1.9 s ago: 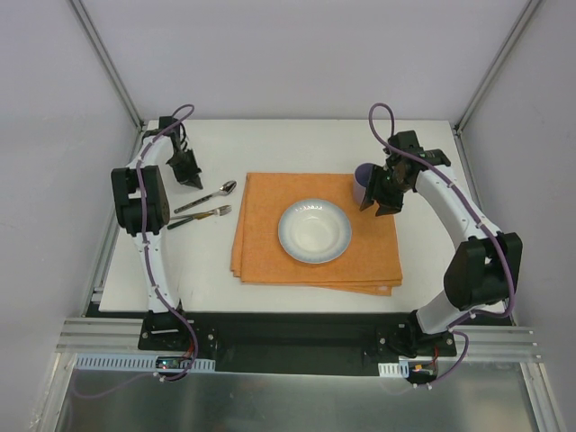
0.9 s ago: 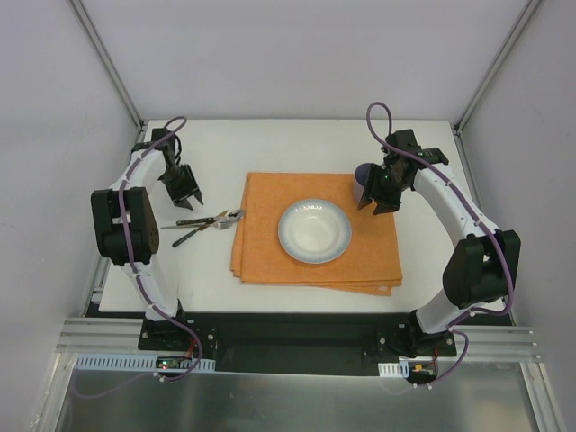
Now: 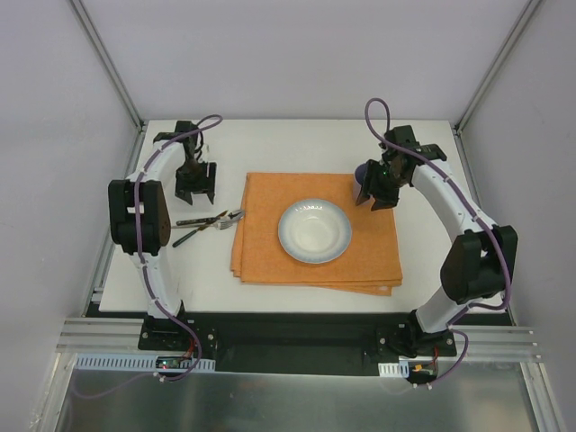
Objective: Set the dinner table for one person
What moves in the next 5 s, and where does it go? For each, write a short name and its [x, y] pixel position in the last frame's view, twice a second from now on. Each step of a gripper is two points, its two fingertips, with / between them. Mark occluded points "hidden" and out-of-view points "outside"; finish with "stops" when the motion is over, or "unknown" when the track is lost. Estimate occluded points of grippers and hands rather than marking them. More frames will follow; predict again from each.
robot's left gripper: [194, 203]/[213, 202] [183, 203]/[191, 201] [164, 195]/[186, 176] [174, 164]/[199, 161] [157, 222]/[169, 206] [184, 227]/[177, 208] [195, 221]/[185, 198] [192, 224]/[187, 207] [181, 207]/[186, 186] [156, 174]/[174, 150] [171, 188]/[195, 171]
robot's right gripper: [358, 204]/[372, 208] [353, 204]/[367, 208] [352, 205]/[367, 209] [347, 201]/[361, 205] [346, 197]/[359, 201] [348, 203]/[362, 207] [351, 199]/[365, 203] [351, 199]/[365, 202] [350, 200]/[364, 203] [341, 206]/[355, 209] [321, 184]/[343, 186]

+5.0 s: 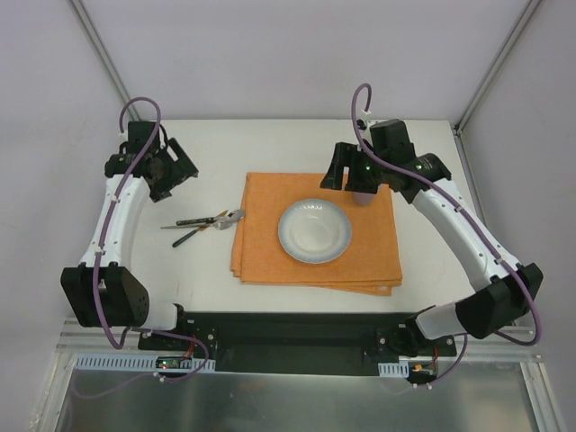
robot's left gripper: [171, 192]/[196, 174] [197, 186]/[216, 160] [169, 196]/[195, 173] [174, 214]/[200, 193] [181, 213]/[208, 194] [188, 211]/[215, 193] [190, 211]/[217, 194] [200, 211]/[228, 195] [217, 206]/[245, 192] [210, 209]/[237, 194] [206, 191]/[240, 182]
robot's right gripper: [322, 185]/[345, 187] [272, 161]/[294, 162] [405, 173]/[439, 182] [402, 205]/[433, 209] [398, 190]/[429, 192] [400, 199]/[432, 200] [409, 212]/[439, 219] [401, 215]/[431, 220] stops

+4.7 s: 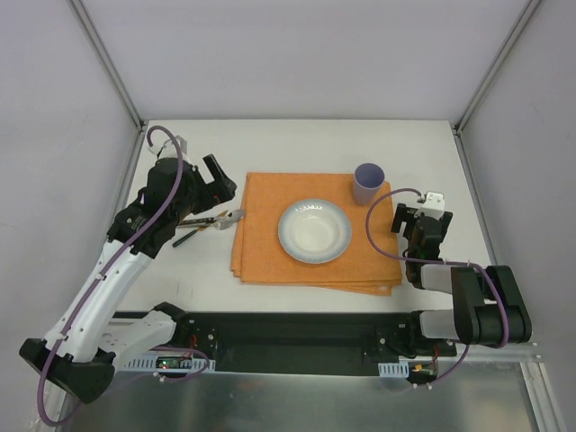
robot's left gripper: [203, 196]/[234, 184] [211, 187]/[245, 182] [209, 177]/[244, 179] [180, 178]/[217, 186] [194, 217]/[217, 235] [186, 217]/[197, 238] [193, 213]/[203, 231] [193, 213]/[199, 233] [191, 209]/[196, 229] [193, 206]/[198, 220] [190, 218]/[195, 236]

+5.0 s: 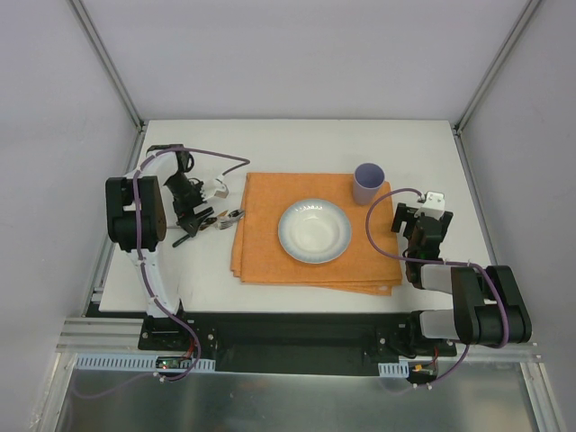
silver fork: [203, 225] [204, 234] [204, 240] stops
gold knife with dark handle: [199, 229] [203, 237] [205, 242] stops
robot's left gripper: [190, 218]/[195, 236] [193, 227]/[194, 232] [197, 232]/[197, 232] [197, 220]/[201, 231] [198, 223]/[206, 239] [169, 233]/[178, 245] [178, 237]/[185, 253] [192, 245]/[195, 262] [199, 239]/[201, 263] [202, 231]/[203, 254] [197, 221]/[200, 244]

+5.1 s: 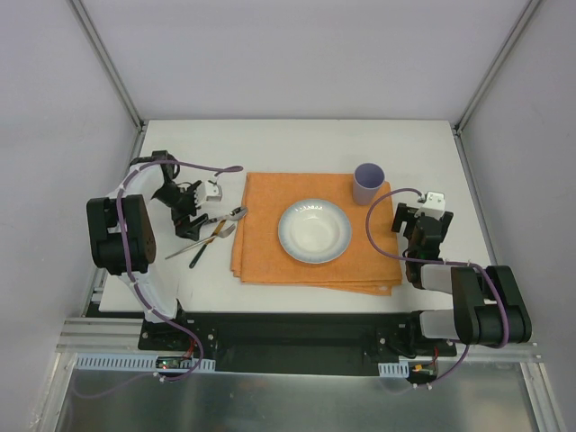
dark-handled spoon: [215, 220] [215, 220] [215, 220] [214, 216] [216, 197] [216, 184] [241, 194] [278, 208] [295, 221] [297, 228] [299, 234]
robot's left gripper: [196, 216]/[199, 239] [195, 222]/[197, 244] [196, 223]/[196, 230] [196, 224]/[196, 225] [196, 207]/[197, 208] [201, 199]/[202, 200] [227, 212]/[228, 212] [266, 220]/[267, 221] [275, 256]/[276, 256] [274, 259]/[275, 260] [281, 240]/[289, 247]

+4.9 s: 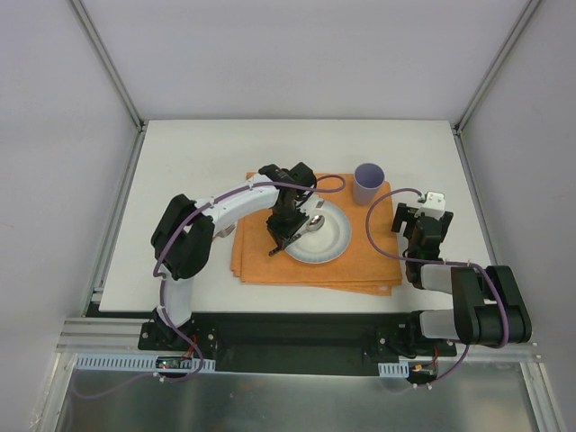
silver fork: [203, 240] [203, 240] [203, 240] [202, 239] [198, 235] [192, 231] [186, 217] [212, 209] [231, 214] [241, 224] [251, 213]
gold knife with dark handle: [208, 242] [208, 242] [208, 242] [206, 240] [203, 235] [201, 229] stops
robot's left gripper: [282, 246]/[284, 248] [273, 227]/[295, 245] [205, 222]/[222, 242] [203, 233]/[215, 254] [206, 229]/[210, 235] [202, 228]/[203, 229] [194, 213]/[195, 213] [223, 189]/[224, 189] [235, 205]/[236, 205] [243, 226]/[244, 226] [257, 210]/[258, 210]

